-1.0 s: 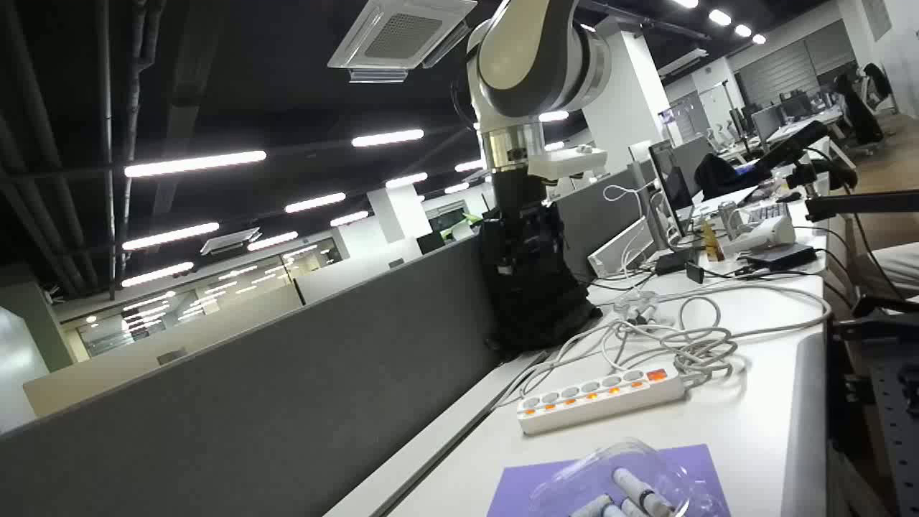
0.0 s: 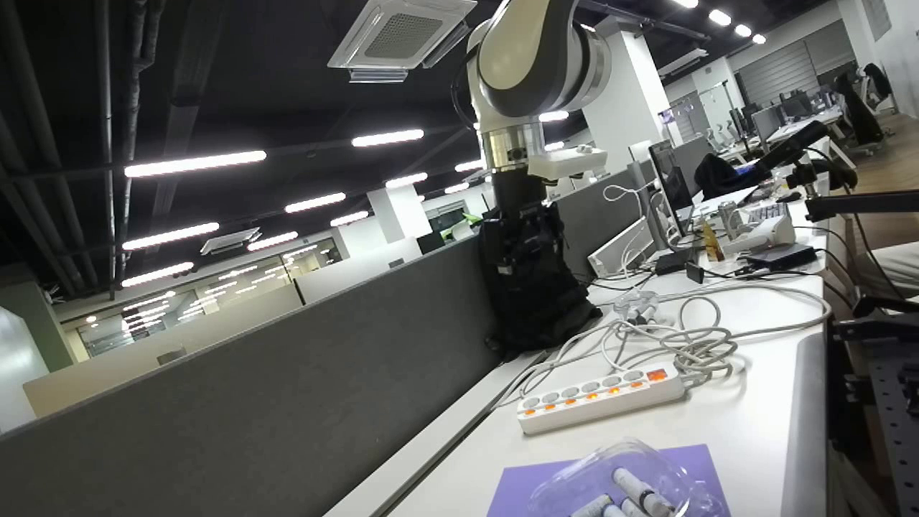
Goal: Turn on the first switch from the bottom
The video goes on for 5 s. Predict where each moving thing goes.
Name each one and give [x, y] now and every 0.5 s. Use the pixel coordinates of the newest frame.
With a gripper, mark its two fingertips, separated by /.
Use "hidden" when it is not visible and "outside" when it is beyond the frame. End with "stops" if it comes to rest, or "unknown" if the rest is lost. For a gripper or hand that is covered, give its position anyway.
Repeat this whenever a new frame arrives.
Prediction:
black robot gripper: [511, 283]/[560, 270] [543, 297]/[575, 288] [575, 311]/[589, 307] [606, 340]/[614, 337] [613, 348]/[620, 345] [621, 360]/[628, 357] [629, 372]/[637, 370] [637, 384]/[644, 382] [629, 387]/[637, 385] stops

